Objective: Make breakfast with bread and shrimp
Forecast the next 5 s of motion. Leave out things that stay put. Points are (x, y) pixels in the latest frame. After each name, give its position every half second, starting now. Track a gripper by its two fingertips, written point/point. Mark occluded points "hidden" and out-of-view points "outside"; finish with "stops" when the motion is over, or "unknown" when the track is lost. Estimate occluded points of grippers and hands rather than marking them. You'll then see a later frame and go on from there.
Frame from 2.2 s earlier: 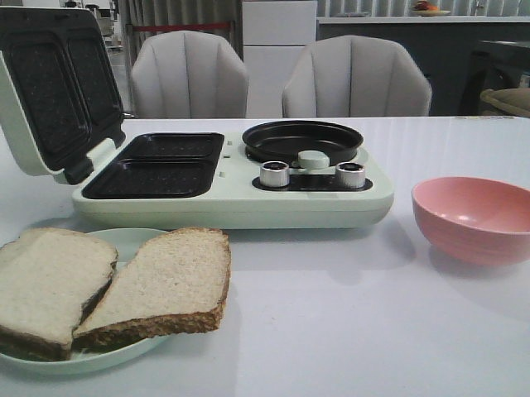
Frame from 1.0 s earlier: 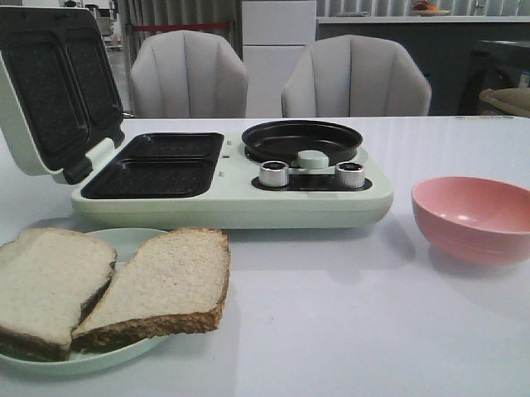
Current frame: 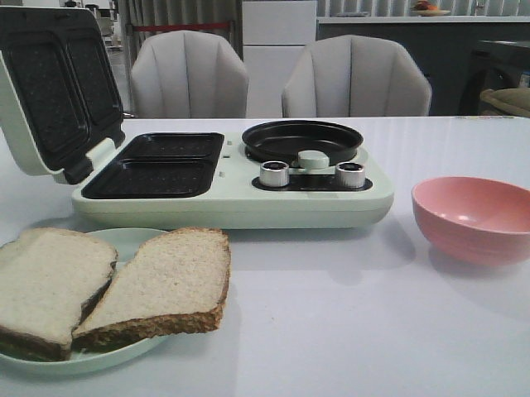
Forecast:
pale bread slice: (46, 291) (46, 291) (46, 291) (46, 291) (46, 291) (46, 291) (46, 291) (48, 290) (39, 204) (84, 114) (140, 31)
robot's left gripper: outside outside outside outside outside outside outside outside outside outside (90, 10)/(92, 26)

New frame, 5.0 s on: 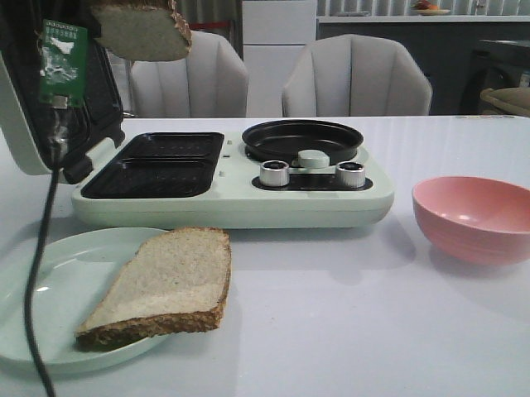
pale bread slice: (139, 30) (165, 73) (176, 116) (174, 134) (179, 137) (179, 144) stops
robot's left gripper: (89, 9)/(91, 24) (135, 41)/(136, 53) (148, 113)/(148, 124) (143, 133)/(143, 144) (145, 127)/(147, 159) (126, 116)/(133, 151) (101, 57)/(119, 93) outside outside outside outside

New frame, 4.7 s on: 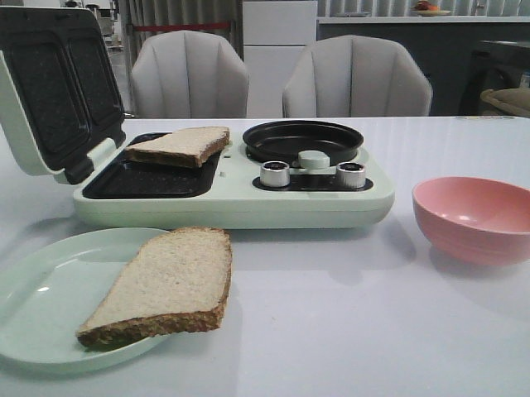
brown-crusted bread slice: (163, 287) (163, 287) (163, 287) (163, 287) (163, 287) (163, 287) (161, 286) (141, 214) (131, 150) (157, 153) (160, 163)
robot's right gripper: outside outside outside outside (359, 132)/(420, 158) (213, 205)/(265, 238) (192, 255)/(238, 286) (178, 195)/(196, 209) (156, 67)/(171, 81) (179, 118)/(195, 131) (193, 96)/(231, 121)

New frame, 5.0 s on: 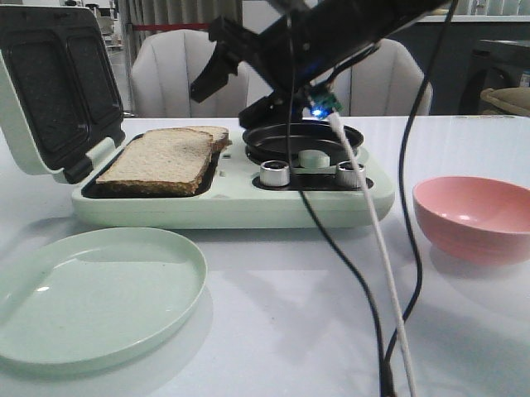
mint green sandwich maker lid: (56, 91) (56, 91) (56, 91) (56, 91) (56, 91) (56, 91) (56, 91) (56, 91) (56, 91) (64, 89) (116, 118)
robot's left gripper: outside outside outside outside outside outside outside outside outside (6, 48)/(15, 13) (84, 24)/(89, 2)
robot's right gripper: (193, 93)/(232, 119) outside outside outside outside outside stops

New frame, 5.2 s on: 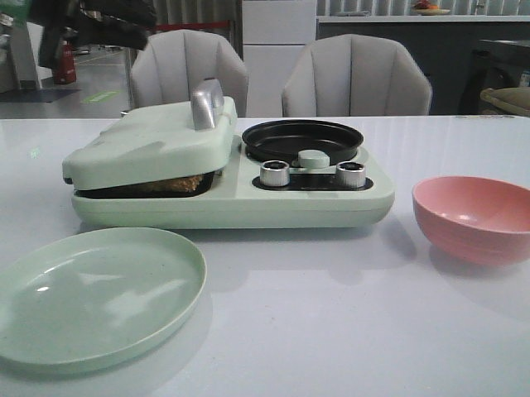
robot's left gripper: (147, 31)/(153, 13) (193, 112)/(205, 103) (171, 69)/(184, 63) outside outside outside outside outside outside outside outside
robot's right gripper: outside outside outside outside outside outside outside outside outside outside (515, 178)/outside

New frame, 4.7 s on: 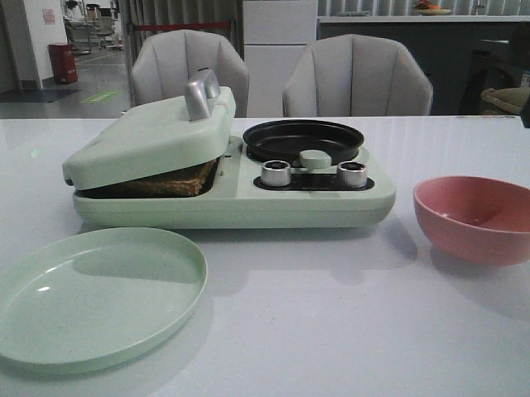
pink bowl: (478, 220) (478, 220) (463, 199) (405, 161) (345, 121) (295, 88) (290, 80) (298, 72) (331, 57) (391, 65) (451, 73)
orange shrimp: hidden hidden hidden hidden hidden (296, 126) (294, 118) (304, 130) (315, 151) stops
robot's right gripper: outside (506, 206)/outside (492, 210)/(509, 212) (432, 79)/(446, 84) (368, 29)/(381, 29) (313, 60)/(323, 51) (305, 46)/(313, 33) (325, 38)/(336, 26) (370, 14)/(385, 10) outside (502, 42)/(519, 46)

